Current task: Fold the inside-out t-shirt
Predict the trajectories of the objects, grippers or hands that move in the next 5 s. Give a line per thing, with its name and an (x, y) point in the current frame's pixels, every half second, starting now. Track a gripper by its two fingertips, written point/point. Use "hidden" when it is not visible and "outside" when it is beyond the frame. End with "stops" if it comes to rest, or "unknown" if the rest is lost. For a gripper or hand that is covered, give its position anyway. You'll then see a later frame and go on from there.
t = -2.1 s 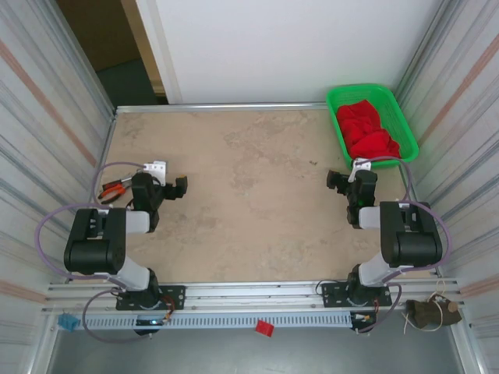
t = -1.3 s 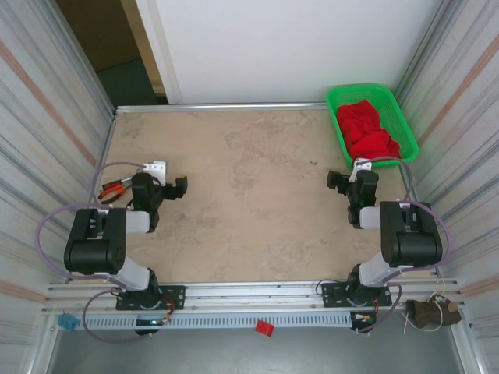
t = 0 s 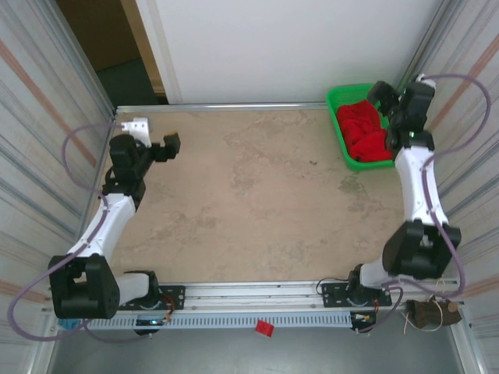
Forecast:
red t-shirt: (366, 133) (366, 133) (365, 127) (344, 98) (265, 140) (212, 210) (221, 211) (259, 213) (260, 213) (260, 213) (256, 199)
robot's left gripper: (146, 134)/(174, 134) (178, 129)/(205, 133) (186, 133)/(212, 137) (190, 135)/(215, 138) (186, 143)/(212, 145) (168, 167)/(196, 163) (149, 201)/(173, 187) (160, 193)/(183, 180) (189, 179)/(211, 172) (196, 184)/(216, 178) (210, 179)/(210, 179)
robot's right gripper: (381, 89)/(406, 106) (367, 124)/(387, 139) (368, 134)/(368, 134) (328, 47)/(328, 47) (272, 80)/(275, 82) (270, 148)/(287, 150) (253, 189)/(256, 189) (297, 192)/(313, 196) (294, 137)/(310, 141) (294, 147)/(305, 150) (298, 148)/(298, 148)

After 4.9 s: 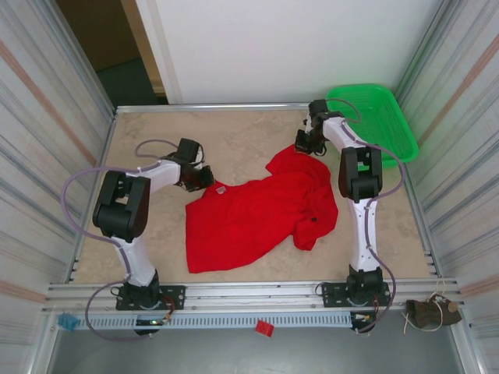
red t-shirt: (260, 213) (241, 146) (263, 112) (262, 149) (251, 181) (234, 182) (235, 178) (239, 174) (243, 174) (243, 176) (244, 177)
robot's left gripper: (210, 183)/(212, 183) (171, 96)/(172, 96) (139, 82)/(139, 82) (126, 73)/(126, 73) (168, 133)/(168, 133) (154, 124)/(173, 116) (169, 145)/(188, 139) (170, 168)/(186, 158) (200, 216)/(217, 205) (204, 168)/(224, 161) (194, 184)/(214, 179)
robot's right gripper: (298, 151)/(298, 151) (341, 69)/(341, 69) (368, 60)/(368, 60) (402, 18)/(402, 18) (302, 100)/(302, 100) (282, 109)/(298, 114) (254, 194)/(270, 198) (282, 175)/(296, 185) (272, 134)/(284, 141) (272, 142)/(286, 149) (263, 195)/(277, 200)

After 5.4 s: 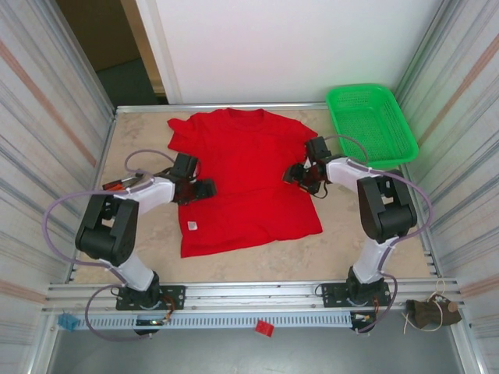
robot's left gripper: (191, 196)/(211, 191) (215, 201)/(235, 210) (231, 225)/(244, 238) (238, 233)/(242, 237) (249, 212)/(252, 215) (240, 224)/(247, 231) (257, 221)/(265, 230) (258, 220)/(261, 223) (259, 206)/(260, 206) (257, 198)/(257, 199) (251, 201)/(251, 201)
robot's right gripper: (285, 180)/(299, 187) (290, 185)/(309, 194) (307, 188)/(327, 204) (304, 186)/(323, 202) (281, 197)/(298, 208) (276, 205)/(293, 214) (294, 200)/(310, 212) (297, 201)/(311, 213) (287, 205)/(299, 214) (268, 205)/(284, 214) (263, 198)/(274, 217)

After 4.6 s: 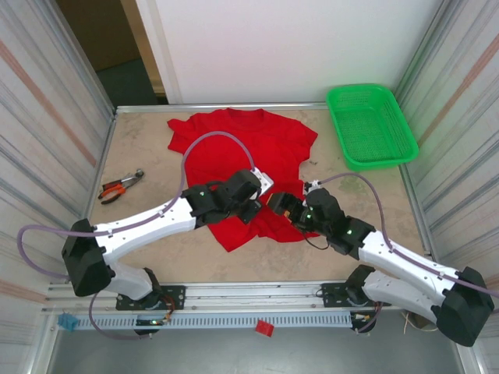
robot's left gripper: (255, 200)/(255, 200) (252, 199)/(252, 199) (249, 204)/(249, 204) (243, 206)/(256, 219) (252, 203)/(266, 217) (264, 202)/(264, 202) (234, 194)/(251, 205) (247, 203)/(267, 216) (243, 185)/(246, 186) (246, 166)/(246, 166) (247, 177)/(247, 177)
robot's right gripper: (269, 201)/(285, 212) (261, 199)/(271, 219) (261, 188)/(265, 200) (261, 190)/(261, 190) (265, 190)/(265, 190) (276, 184)/(276, 184) (271, 186)/(271, 186) (269, 183)/(269, 183) (271, 184)/(271, 184) (281, 199)/(284, 203) (248, 210)/(248, 210)

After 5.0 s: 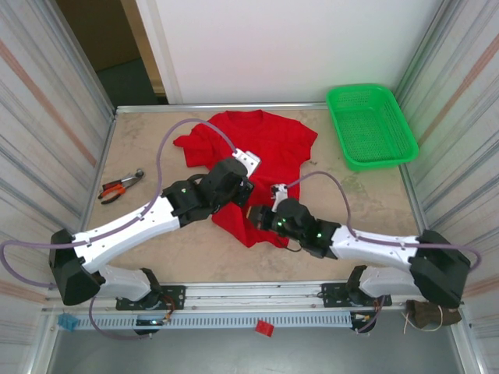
red t-shirt: (254, 170) (253, 173) (257, 171) (259, 170) (256, 166) (258, 156) (256, 155) (255, 156) (255, 157) (249, 164) (244, 171)
robot's left gripper: (247, 177)/(247, 177) (251, 173)/(251, 174) (262, 178)/(262, 178) (278, 179)/(279, 179) (279, 180)/(280, 180) (285, 178)/(285, 179) (283, 181)/(283, 182) (266, 170)/(267, 170) (264, 166)/(264, 166) (231, 155)/(231, 155) (207, 152)/(208, 152)
robot's right gripper: (248, 210)/(248, 210) (229, 213)/(229, 213) (242, 199)/(242, 199) (249, 184)/(250, 185) (236, 174)/(238, 175) (234, 155)/(246, 161) (225, 148)/(244, 155) (248, 160)/(266, 168) (257, 168)/(261, 170) (250, 179)/(250, 179) (244, 160)/(244, 160)

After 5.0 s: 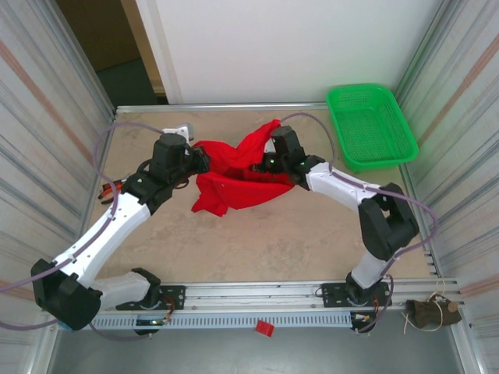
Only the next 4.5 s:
red t-shirt: (244, 171) (233, 173) (255, 156) (265, 143) (272, 134) (272, 140) (261, 150) (285, 145) (283, 132) (292, 135)
robot's left gripper: (207, 152)/(207, 152) (188, 149)/(188, 149) (193, 147)/(205, 142) (247, 137)/(263, 147) (217, 171)/(238, 178) (226, 133)/(252, 148) (264, 141)/(265, 141) (253, 184)/(269, 199) (235, 106)/(257, 119) (266, 141)/(268, 145)
robot's right gripper: (244, 160)/(244, 160) (244, 148)/(244, 148) (266, 98)/(266, 98) (269, 85)/(269, 85) (281, 64)/(281, 64) (265, 88)/(265, 88) (266, 90)/(266, 90) (285, 77)/(285, 77) (289, 76)/(289, 76) (296, 74)/(296, 74)

